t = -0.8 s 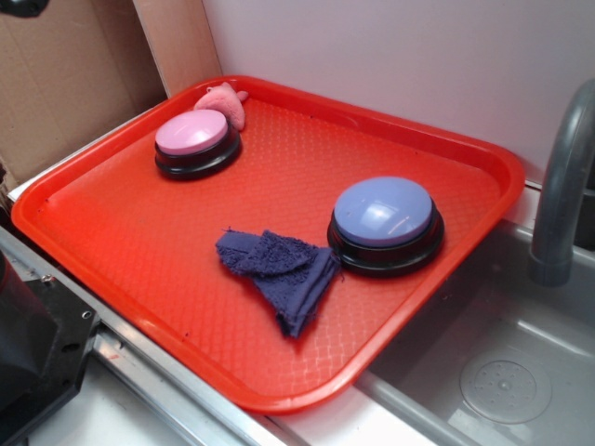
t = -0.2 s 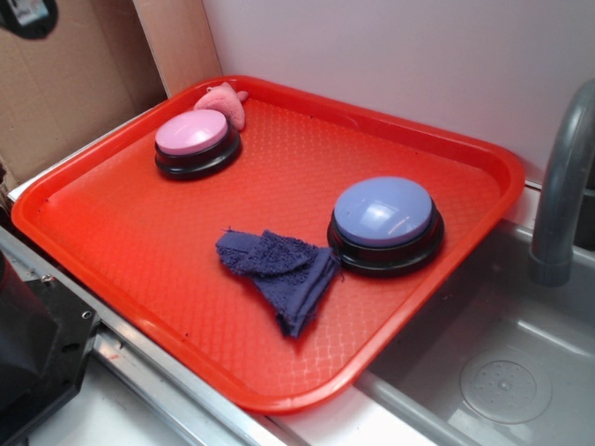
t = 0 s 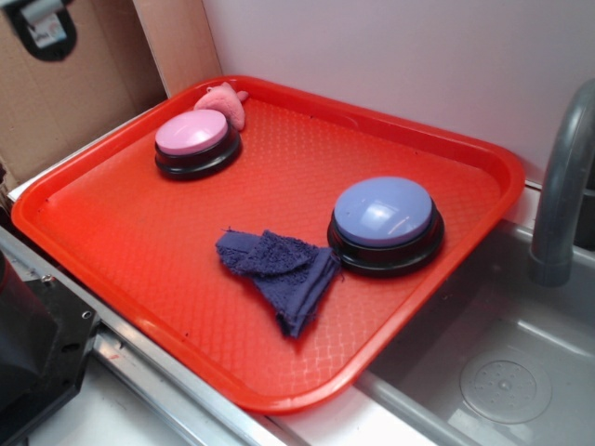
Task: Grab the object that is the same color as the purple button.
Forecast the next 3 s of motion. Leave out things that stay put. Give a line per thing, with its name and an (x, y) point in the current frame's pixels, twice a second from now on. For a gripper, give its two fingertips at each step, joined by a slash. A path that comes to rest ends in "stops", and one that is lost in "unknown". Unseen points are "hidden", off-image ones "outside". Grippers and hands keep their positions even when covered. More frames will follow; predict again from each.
robot's right gripper: (40, 22)/(65, 48) (158, 81)/(132, 127) (247, 162)/(200, 214) (288, 219)/(241, 273) (296, 245)/(252, 298) (293, 255)/(264, 290) (276, 251)/(255, 278)

